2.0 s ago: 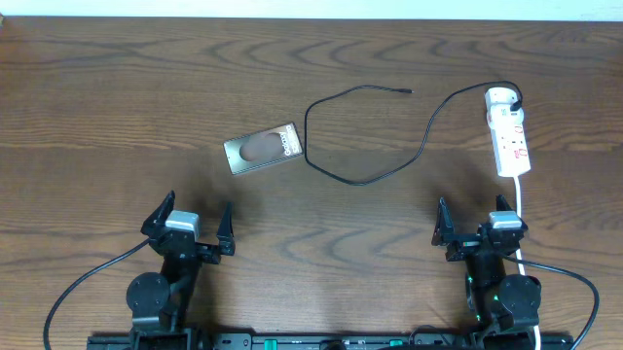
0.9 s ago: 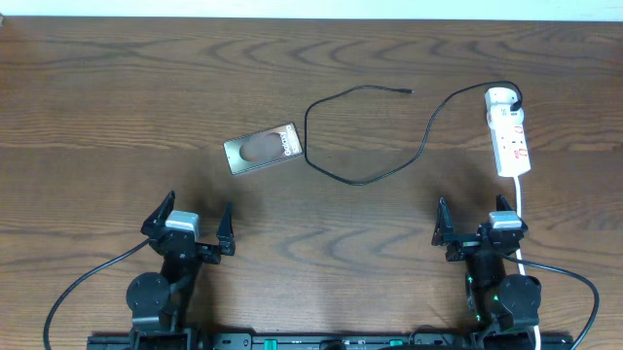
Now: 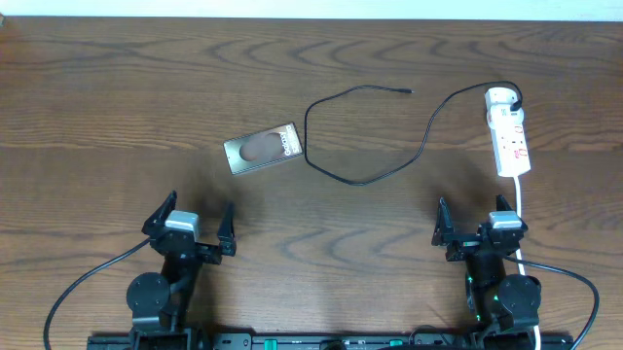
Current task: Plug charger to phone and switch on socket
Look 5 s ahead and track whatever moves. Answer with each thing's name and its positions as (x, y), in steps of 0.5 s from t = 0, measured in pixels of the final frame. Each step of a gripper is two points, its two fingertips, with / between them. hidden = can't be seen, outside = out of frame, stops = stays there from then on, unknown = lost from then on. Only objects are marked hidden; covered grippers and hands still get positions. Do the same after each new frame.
robot's left gripper: (177, 196)/(229, 207) (186, 203)/(225, 201) (211, 219)/(245, 213) (210, 193)/(249, 179) (229, 172)/(274, 158) (232, 178)/(272, 155) (250, 168)/(276, 129) (261, 153)/(270, 110) (258, 159)/(263, 118) (261, 166)/(263, 126) (256, 173)/(256, 133)

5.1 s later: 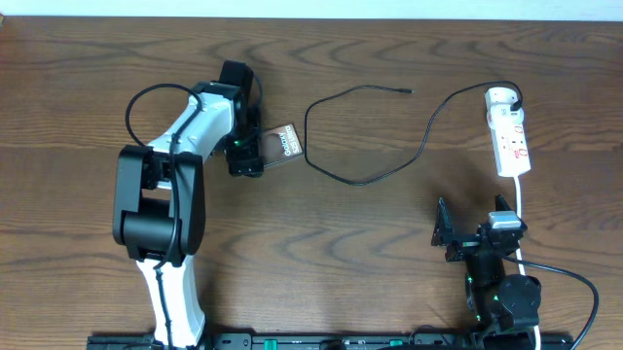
Galaxy smartphone: (263, 150) (263, 152) (261, 155) (255, 150) (250, 148) (248, 152) (246, 156) stops
robot's left gripper: (256, 174)/(256, 135) (254, 175)/(255, 136) (247, 175)/(251, 143) (233, 160)/(248, 130) (225, 148)/(250, 125) (218, 156)/(250, 130) (225, 161)/(248, 125) (228, 169)/(249, 132) (229, 174)/(250, 138) stops

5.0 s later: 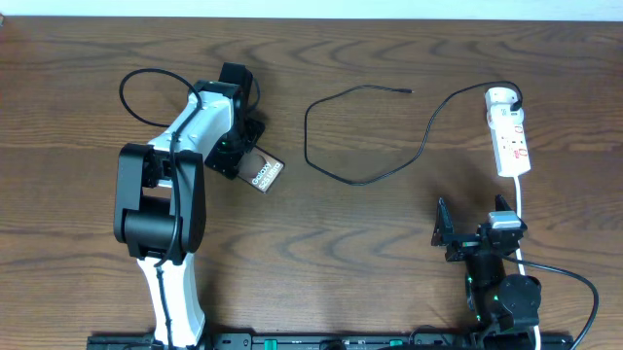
Galaxy smartphone: (245, 158) (245, 158) (245, 158) (247, 163) (248, 168) (238, 169) (230, 170) (223, 171) (214, 175) stops
robot's left gripper: (233, 175)/(252, 145) (234, 172)/(250, 147) (235, 172)/(251, 147) (235, 172)/(251, 146) (235, 181)/(250, 154) (222, 179)/(240, 154) (214, 178)/(235, 155) (209, 173)/(231, 151) (204, 176)/(232, 151) (190, 165)/(221, 133) (194, 194)/(220, 161)

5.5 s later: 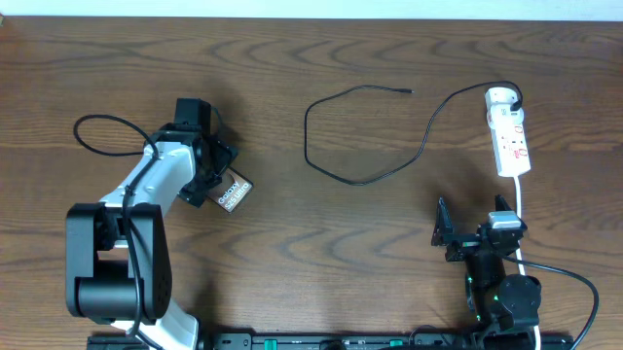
Galaxy smartphone: (214, 175) (214, 175) (214, 175) (214, 175) (213, 177) (210, 181) (210, 181) (214, 180) (226, 178) (236, 173) (242, 164)
robot's left gripper: (198, 193)/(223, 160) (198, 196)/(224, 163) (198, 194)/(223, 162) (198, 196)/(224, 164) (196, 201)/(222, 171) (197, 199)/(220, 173) (199, 198)/(219, 174) (203, 195)/(223, 171) (213, 192)/(232, 169) (232, 185)/(250, 160) (253, 168)/(270, 141)

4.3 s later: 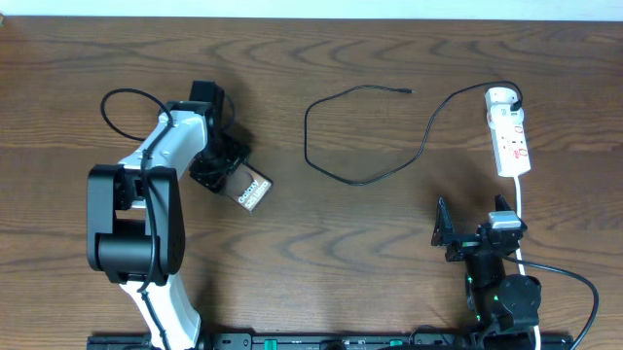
Galaxy smartphone: (234, 177) (240, 168) (245, 158) (251, 151) (252, 150) (254, 149) (255, 141) (255, 133) stops
robot's left gripper: (223, 188)/(243, 164) (246, 170)/(263, 144) (250, 163)/(262, 134) (247, 164)/(259, 133) (251, 162)/(262, 131) (251, 162)/(262, 131) (258, 155)/(266, 123) (260, 147)/(264, 113) stops
robot's right gripper: (441, 200)/(494, 197) (441, 200)/(494, 197) (441, 200)/(494, 197) (441, 200)/(494, 197) (428, 203)/(471, 198) (402, 220)/(418, 215) (386, 201)/(411, 212) (391, 206)/(421, 223) (368, 196)/(401, 196) (300, 146)/(334, 135) (257, 145)/(288, 131)

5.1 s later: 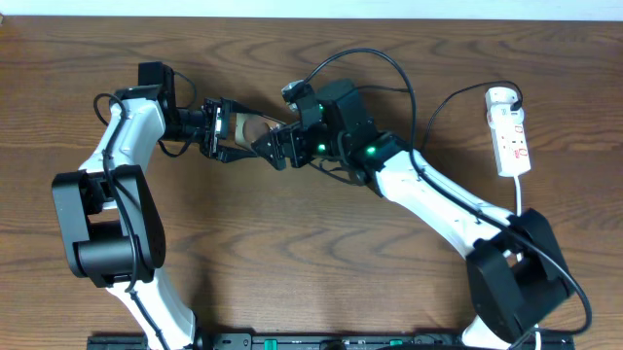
Galaxy smartphone: (254, 133) (254, 135) (254, 135) (256, 136) (286, 122) (342, 81) (350, 83) (342, 116) (319, 120) (309, 99) (293, 105)
robot's left gripper: (256, 148)/(261, 114) (254, 149)/(260, 116) (254, 149)/(259, 116) (253, 148)/(259, 116) (243, 149)/(250, 106) (230, 114)/(249, 80) (254, 127)/(285, 104) (247, 158)/(276, 149) (265, 140)/(293, 133) (272, 116)/(285, 102) (271, 117)/(280, 99)
robot's right gripper: (254, 145)/(282, 132) (259, 139)/(275, 134) (253, 146)/(269, 141) (263, 146)/(264, 145) (290, 139)/(291, 139) (352, 90)/(352, 90) (350, 90)/(350, 90) (349, 118)/(349, 118) (326, 119)/(326, 120) (314, 103)/(314, 103) (297, 115)/(297, 116)

